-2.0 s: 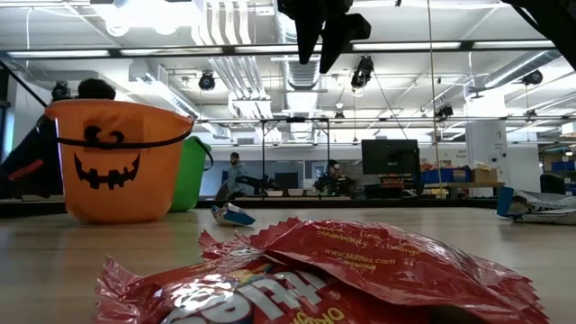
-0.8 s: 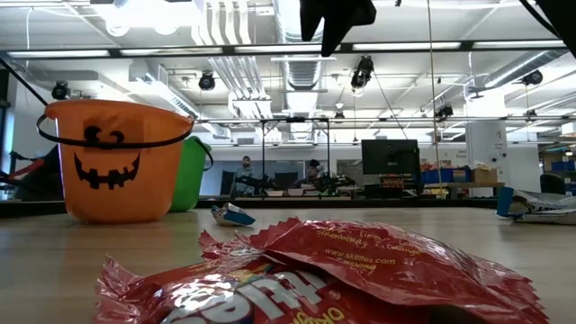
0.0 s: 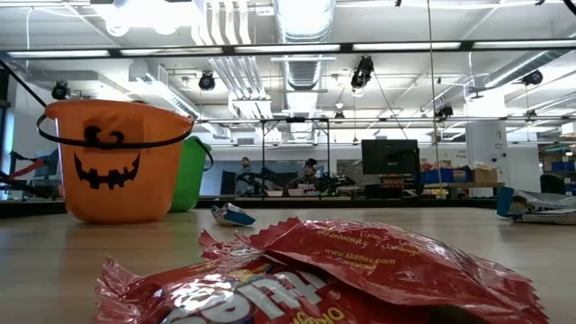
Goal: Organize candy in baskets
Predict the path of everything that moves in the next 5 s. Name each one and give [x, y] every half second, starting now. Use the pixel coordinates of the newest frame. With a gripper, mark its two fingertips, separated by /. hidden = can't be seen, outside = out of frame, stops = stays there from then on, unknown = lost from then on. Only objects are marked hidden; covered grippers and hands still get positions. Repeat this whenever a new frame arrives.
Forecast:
red Skittles packet: [284, 257] [284, 257] [284, 257] [284, 257] [284, 257] [284, 257] [284, 257] [294, 254] [305, 250] [317, 247] [276, 187]
red Skittles packet: [256, 295] [256, 295] [256, 295] [256, 295] [256, 295] [256, 295] [256, 295] [262, 296] [268, 296] stops
red Skittles packet: [398, 265] [398, 265] [398, 265] [398, 265] [398, 265] [398, 265] [398, 265] [415, 268] [436, 270] [457, 273] [459, 274]
robot's left gripper: outside outside outside outside [171, 74]/[178, 37] [195, 87]/[191, 59] [236, 116]/[266, 95] [199, 217]/[247, 202] [251, 270]/[310, 270] [250, 283]/[284, 294] [235, 255]/[235, 255]

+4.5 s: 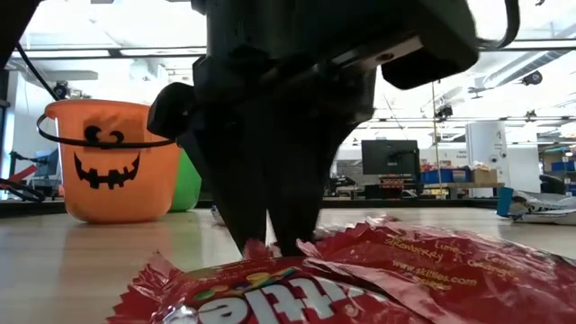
red Skittles packet: [317, 247] [276, 187] [236, 126] [183, 26] hidden hidden hidden hidden hidden hidden hidden
robot's left gripper: [250, 283]/[284, 294] [235, 255]/[235, 255] [220, 125]/[220, 125] [145, 39]/[145, 39] outside outside outside outside outside outside outside

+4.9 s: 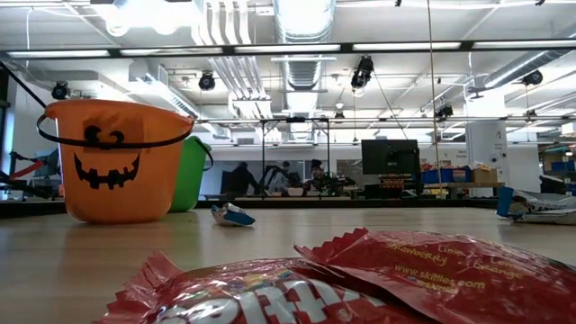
red Skittles packet: [270, 298] [270, 298] [270, 298] [270, 298] [270, 298] [270, 298] [271, 298] [272, 298] [273, 298] [293, 296] [316, 293]
red Skittles packet: [461, 275] [461, 275] [461, 275] [461, 275] [461, 275] [461, 275] [461, 275] [463, 275] [464, 275] [479, 275] [500, 275]
robot's left gripper: outside outside outside outside outside [48, 44]/outside [64, 139]/[75, 78] [90, 241]/[115, 209] [132, 299]/[172, 283] [177, 292]/[228, 270] [234, 281]/[236, 280]

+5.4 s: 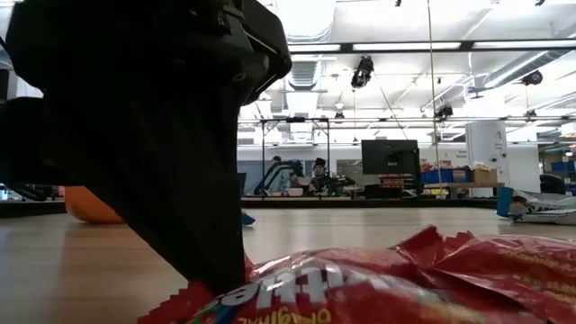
red Skittles packet: [322, 292] [264, 291] [209, 291] [209, 290] [209, 290] [209, 290] [209, 290] [222, 281] [245, 271] [256, 257] [198, 140]
robot's left gripper: [221, 285]/[221, 285] [203, 205]/[203, 205] [184, 40]/[184, 40] [199, 1]/[199, 1] [166, 104]/[177, 87] [163, 161]/[80, 133] [190, 189]/[85, 183] [248, 275]/outside outside [235, 321]/outside [187, 161]/[185, 160]

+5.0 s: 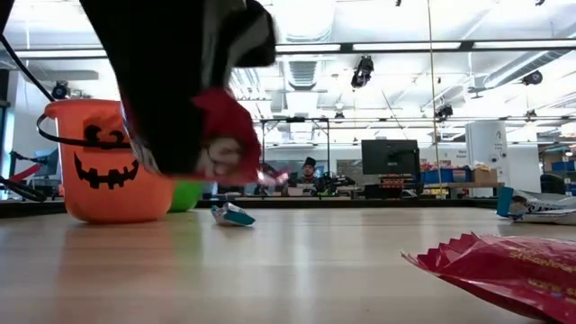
robot's left gripper: [187, 161]/[185, 160] [52, 32]/[46, 28] outside outside outside outside outside outside outside outside [173, 10]/outside

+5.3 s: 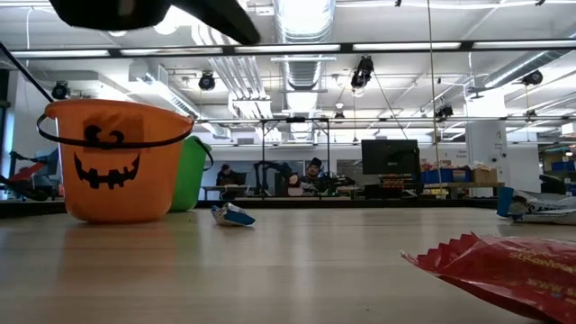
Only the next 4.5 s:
red Skittles packet: [515, 274] [515, 274] [515, 274] [518, 273] [534, 273] [526, 293] [554, 301] [524, 211] hidden hidden
robot's left gripper: [261, 35]/outside [386, 117]/[492, 22] [400, 190]/[517, 109] [402, 250]/[528, 181] [493, 289]/outside [518, 297]/[563, 278] outside [548, 185]/[549, 185] [301, 12]/[301, 12] outside

